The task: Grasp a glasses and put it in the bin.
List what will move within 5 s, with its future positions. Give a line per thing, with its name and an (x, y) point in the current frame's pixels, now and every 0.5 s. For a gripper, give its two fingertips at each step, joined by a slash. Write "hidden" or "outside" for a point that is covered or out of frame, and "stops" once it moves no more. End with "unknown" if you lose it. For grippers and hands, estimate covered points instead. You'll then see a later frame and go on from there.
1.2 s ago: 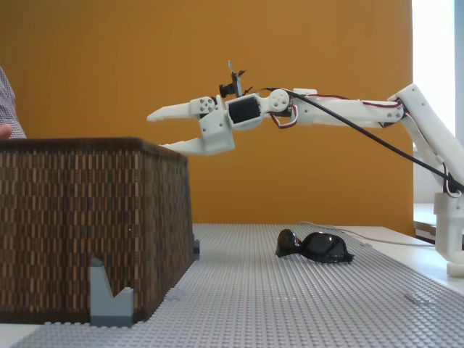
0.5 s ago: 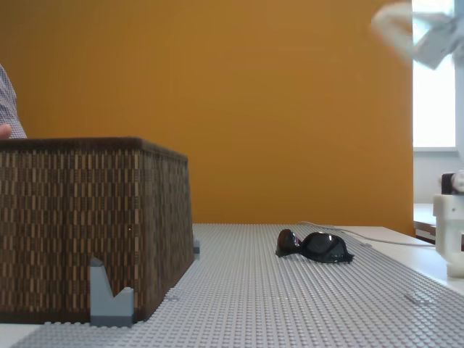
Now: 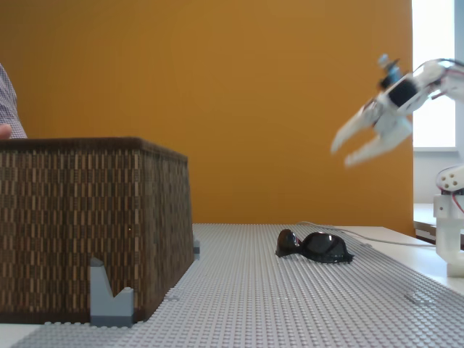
black sunglasses: (314, 246) (314, 246) (314, 248) (313, 249) (306, 237) (288, 206) (263, 123) (232, 73) (208, 98) (192, 120) (166, 118)
gripper: (341, 166)/(332, 157) (349, 213)/(328, 204) (335, 230)/(314, 221) (325, 244)/(303, 235) (315, 247)/(303, 242) (293, 225)/(293, 225) (271, 65)/(271, 65) (236, 41)/(236, 41) (209, 68)/(209, 68) (193, 105)/(193, 105) (167, 67)/(167, 67)

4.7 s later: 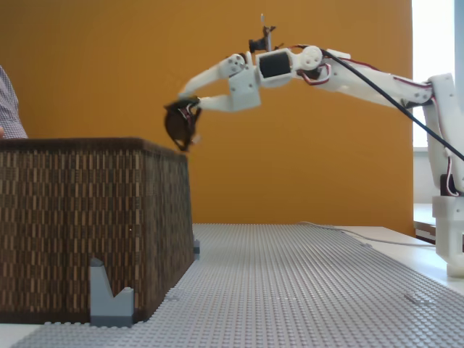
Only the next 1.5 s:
black sunglasses: (183, 123) (154, 115) (144, 133) (146, 136)
gripper: (179, 99)/(179, 99) (159, 88)/(159, 88) (151, 121)/(147, 100) (171, 123)/(159, 97)

